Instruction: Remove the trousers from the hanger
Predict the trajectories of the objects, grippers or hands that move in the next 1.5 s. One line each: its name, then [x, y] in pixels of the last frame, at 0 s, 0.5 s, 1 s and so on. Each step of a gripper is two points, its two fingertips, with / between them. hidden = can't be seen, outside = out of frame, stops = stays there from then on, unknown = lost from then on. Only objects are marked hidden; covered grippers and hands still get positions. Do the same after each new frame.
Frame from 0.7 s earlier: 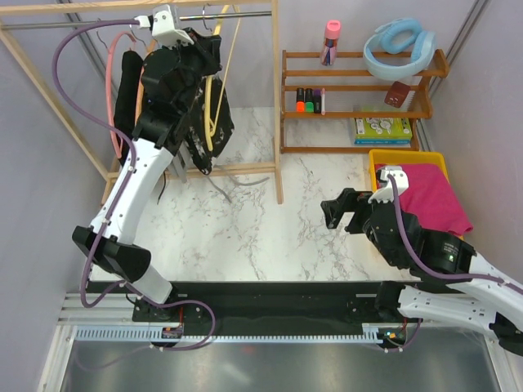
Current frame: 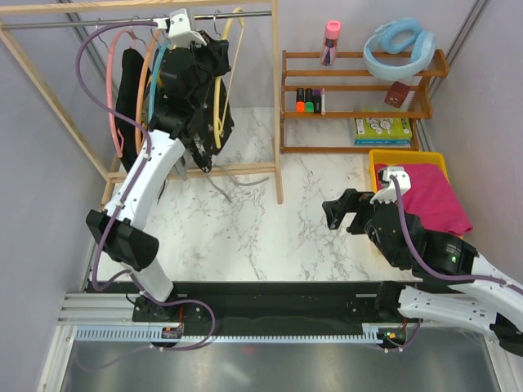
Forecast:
yellow plastic hanger: [226, 78] [220, 85] stops
robot's left gripper: [224, 42]/[225, 42] [206, 52]/[231, 46] [176, 59]/[207, 55] [202, 189]/[218, 200]
robot's right gripper: [325, 203]/[355, 202] [319, 204]/[349, 203] [317, 207]/[346, 206] [328, 225]/[349, 230]

